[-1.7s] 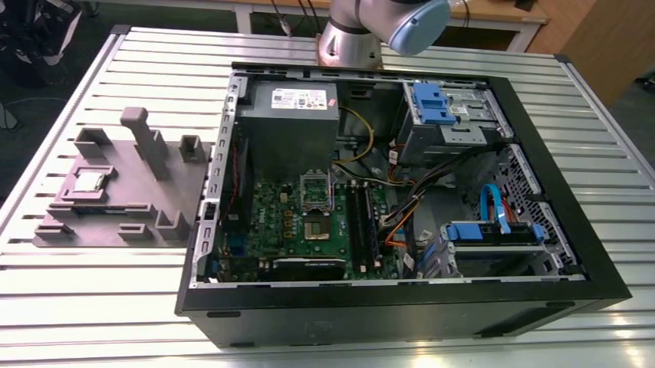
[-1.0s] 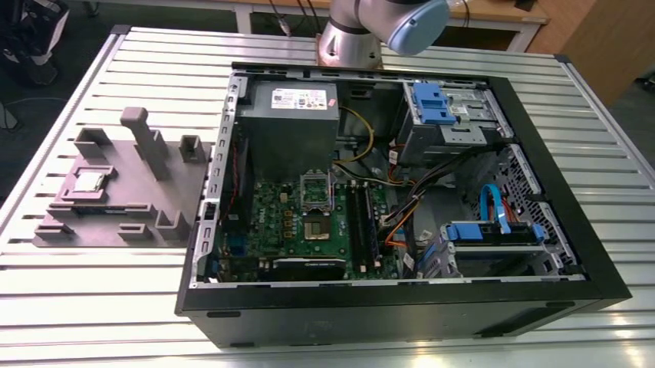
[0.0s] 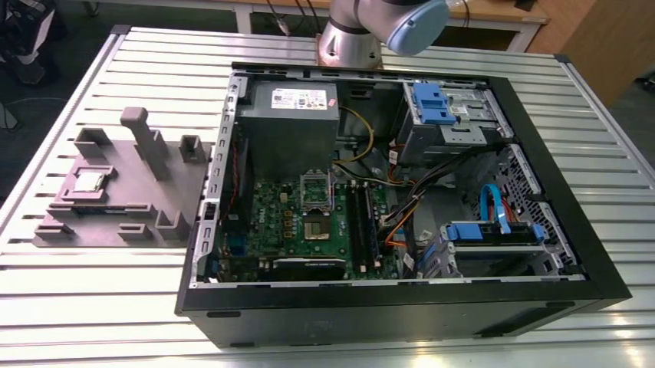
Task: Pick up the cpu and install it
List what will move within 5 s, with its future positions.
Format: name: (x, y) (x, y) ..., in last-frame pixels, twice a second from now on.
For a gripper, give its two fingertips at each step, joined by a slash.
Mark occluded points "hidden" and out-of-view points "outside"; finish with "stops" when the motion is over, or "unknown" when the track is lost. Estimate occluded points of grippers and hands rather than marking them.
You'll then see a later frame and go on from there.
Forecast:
gripper: (36, 87)/(35, 87) (29, 87)/(29, 87) (24, 87)/(23, 87) (19, 87)/(19, 87) (19, 87)/(19, 87) (19, 87)/(19, 87) (19, 87)/(18, 87) (29, 87)/(8, 86) (36, 87)/outside (42, 85)/outside (43, 85)/outside

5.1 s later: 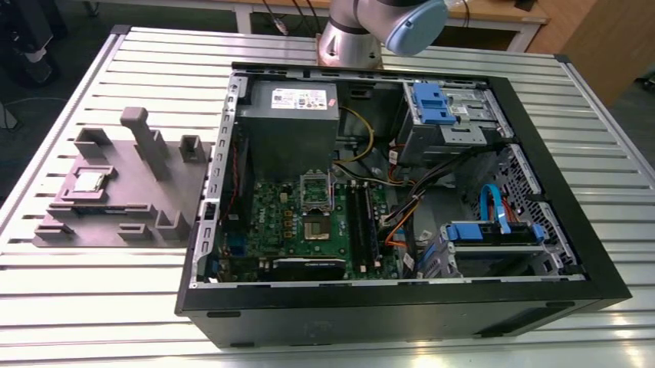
gripper: (43, 85)/outside (45, 88)/outside (46, 89)/outside (47, 91)/outside (48, 92)/outside (48, 92)/outside (49, 92)/outside (50, 93)/outside (51, 96)/outside stops

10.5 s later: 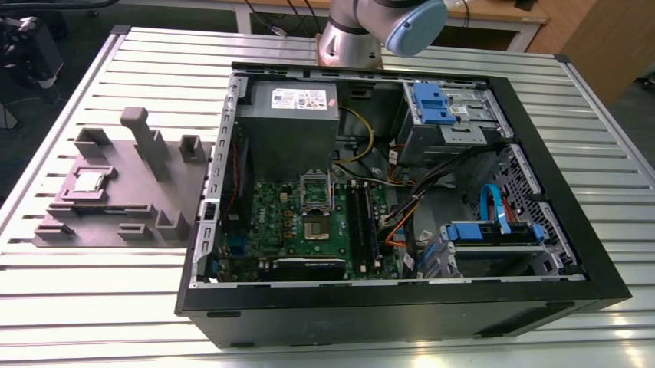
gripper: (53, 108)/(1, 107) (57, 113)/(5, 112) (58, 114)/(7, 113) (59, 115)/(7, 114) (60, 117)/(9, 116) (61, 119)/(10, 118) (63, 121)/(12, 120) (65, 123)/(14, 122) (65, 123)/(15, 122) stops

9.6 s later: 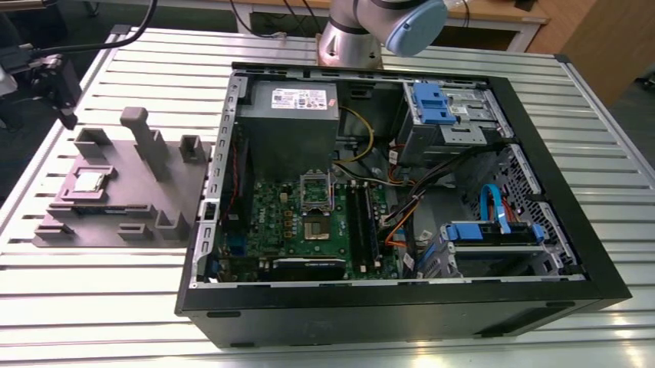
gripper: (73, 133)/(23, 134) (74, 134)/(24, 135) (75, 135)/(25, 136) (75, 136)/(26, 137) (75, 136)/(26, 137) (76, 138)/(27, 139) (78, 140)/(29, 141) (80, 142)/(32, 143) stops

